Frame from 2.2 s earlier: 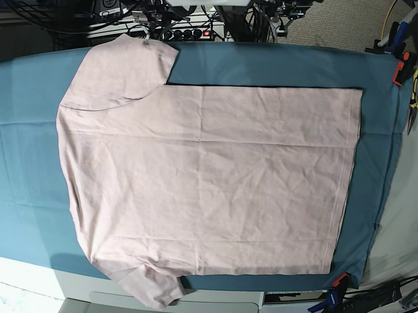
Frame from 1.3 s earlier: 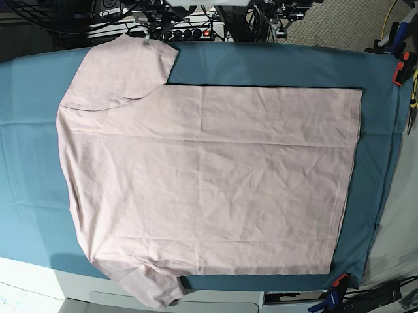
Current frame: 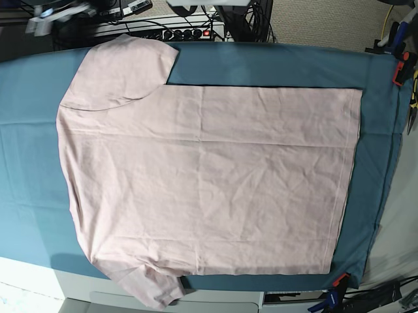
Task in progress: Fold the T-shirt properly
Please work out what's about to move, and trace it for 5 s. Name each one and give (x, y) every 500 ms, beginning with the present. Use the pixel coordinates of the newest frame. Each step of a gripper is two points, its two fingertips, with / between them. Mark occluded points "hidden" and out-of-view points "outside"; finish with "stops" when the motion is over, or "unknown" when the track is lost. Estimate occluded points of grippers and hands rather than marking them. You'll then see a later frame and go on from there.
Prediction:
robot's left gripper: outside outside outside outside outside outside (302, 7)/outside (326, 46)/(310, 37) (356, 82)/(339, 74) (368, 118)/(352, 116) (374, 117)/(363, 120)
robot's right gripper: (78, 24)/(77, 24) (33, 57)/(33, 56) (35, 70)/(35, 70) (67, 79)/(67, 79) (76, 79)/(70, 73) (104, 78)/(99, 72) (111, 71)/(110, 71) stops

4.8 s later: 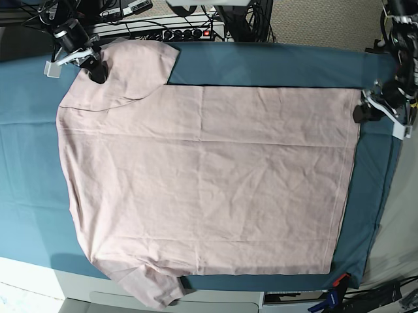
pale pink T-shirt: (199, 173) (199, 173) (199, 173) (199, 173) (200, 171) (201, 158) (198, 135) (197, 132) (196, 126) (195, 124) (194, 123)
robot's left gripper: (371, 120)/(359, 121) (366, 107)/(356, 109) (355, 104)/(348, 104) (351, 101)/(350, 101) (351, 99)/(350, 99) (355, 78)/(354, 78) (358, 53)/(357, 53) (342, 28)/(341, 28) (341, 28)/(340, 28) (338, 28)/(338, 28) (330, 33)/(329, 33)
robot's right gripper: (111, 70)/(110, 70) (111, 71)/(110, 70) (111, 71)/(110, 70) (113, 72)/(113, 72) (115, 71)/(115, 70) (112, 45)/(111, 45) (105, 18)/(105, 18) (106, 18)/(106, 18) (74, 29)/(74, 29) (79, 25)/(78, 25) (72, 18)/(72, 18)

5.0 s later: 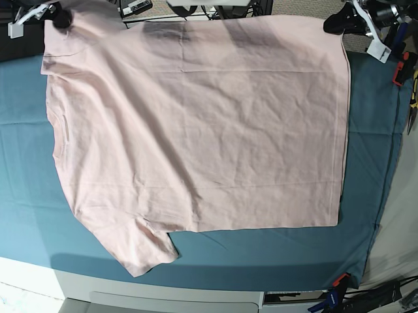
pale pink T-shirt: (194, 123) (193, 128) (191, 150) (192, 153) (192, 155) (193, 156) stops
robot's left gripper: (330, 33)/(329, 33) (337, 59)/(336, 58) (347, 90)/(346, 89) (353, 105)/(352, 104) (328, 107)/(327, 106) (346, 116)/(345, 116) (346, 127)/(345, 127) (356, 130)/(335, 125) (363, 114)/(343, 108) stops
robot's right gripper: (72, 18)/(72, 18) (64, 56)/(64, 56) (69, 99)/(68, 99) (86, 125)/(85, 125) (84, 131)/(83, 131) (87, 141)/(86, 141) (88, 143)/(87, 143) (93, 142)/(83, 141) (84, 118)/(77, 115) (71, 88)/(67, 84) (70, 100)/(66, 96)

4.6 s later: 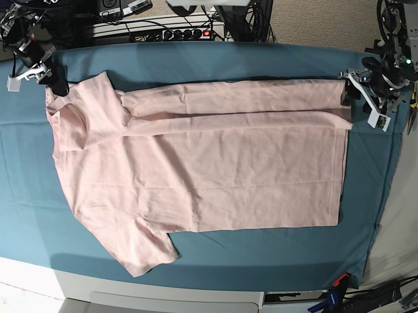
robot's right gripper: (71, 90)/(66, 86) (74, 99)/(69, 95) (77, 101)/(73, 96) (77, 101)/(77, 100) (77, 110)/(73, 106) (59, 122)/(47, 119) (54, 114)/(42, 109) (50, 111)/(37, 106) (59, 106)/(48, 102) (58, 112)/(47, 108) (60, 119)/(48, 115)

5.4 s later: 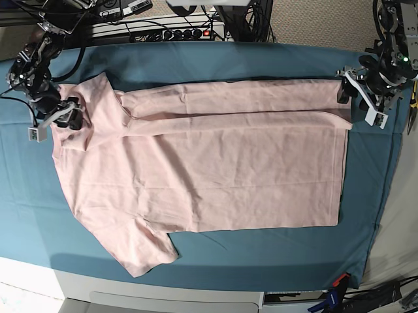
robot's right gripper: (84, 121)/(73, 120) (78, 121)/(77, 121) (73, 119)/(61, 118) (61, 120)/(50, 117) (71, 116)/(61, 113) (73, 117)/(63, 113) (74, 120)/(65, 116) (70, 118)/(69, 118) (73, 144)/(73, 144) (106, 174)/(105, 174) (112, 172)/(111, 172)

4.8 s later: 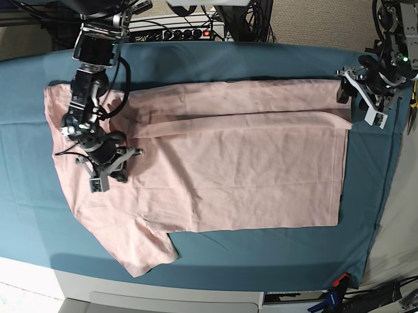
robot's left gripper: (360, 110)/(340, 104) (360, 110)/(340, 104) (360, 110)/(340, 104) (360, 110)/(340, 104) (360, 110)/(340, 104) (356, 109)/(336, 103) (354, 108)/(334, 102) (354, 108)/(334, 102) (368, 104)/(349, 100) (359, 88)/(344, 87) (352, 97)/(338, 97)
robot's right gripper: (128, 173)/(128, 173) (99, 172)/(98, 172) (97, 197)/(96, 197) (104, 195)/(95, 194) (64, 174)/(45, 170) (43, 149)/(26, 144) (55, 96)/(42, 91) (66, 102)/(57, 96) (66, 96)/(65, 95) stops

